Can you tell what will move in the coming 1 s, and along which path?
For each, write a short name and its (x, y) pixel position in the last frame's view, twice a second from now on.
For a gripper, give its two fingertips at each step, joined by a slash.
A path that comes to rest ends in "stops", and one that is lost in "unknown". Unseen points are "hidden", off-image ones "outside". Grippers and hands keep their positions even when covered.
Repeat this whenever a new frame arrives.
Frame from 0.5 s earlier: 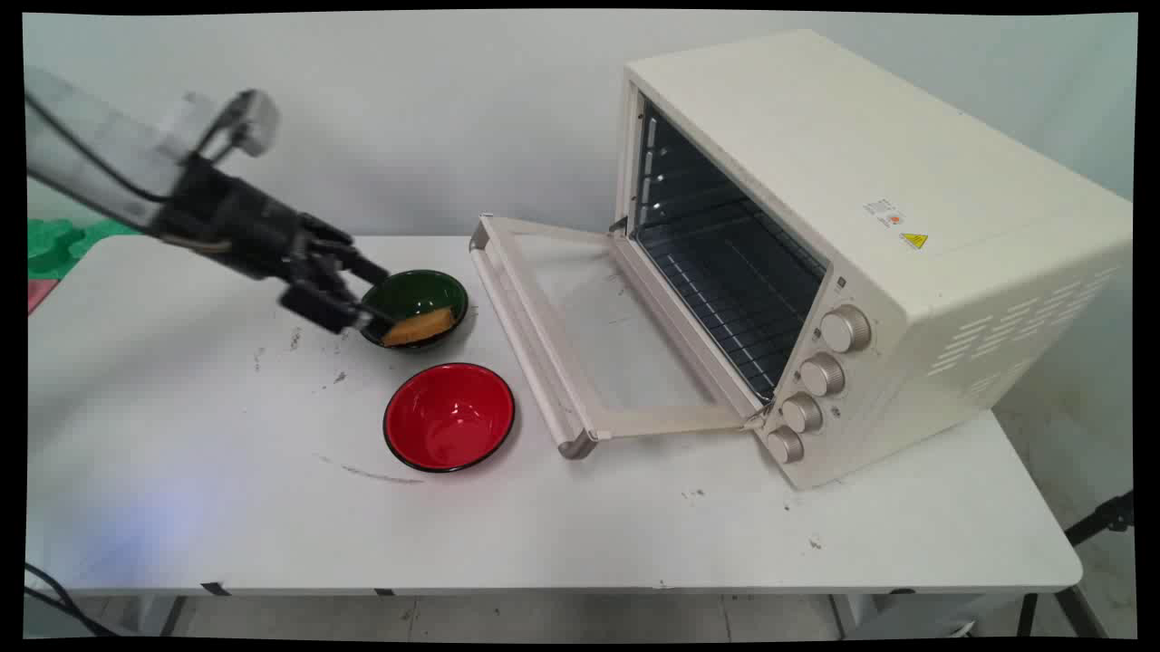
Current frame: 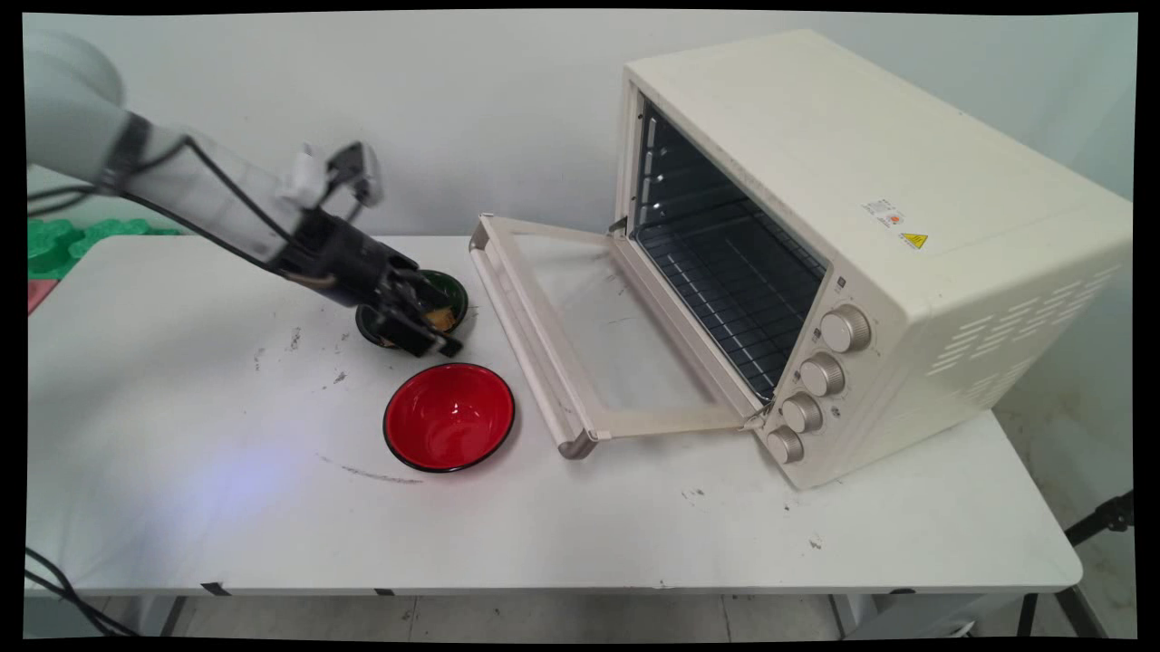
robot gripper: (453, 350)/(442, 301) (493, 359)/(484, 324) (515, 344)/(509, 326)

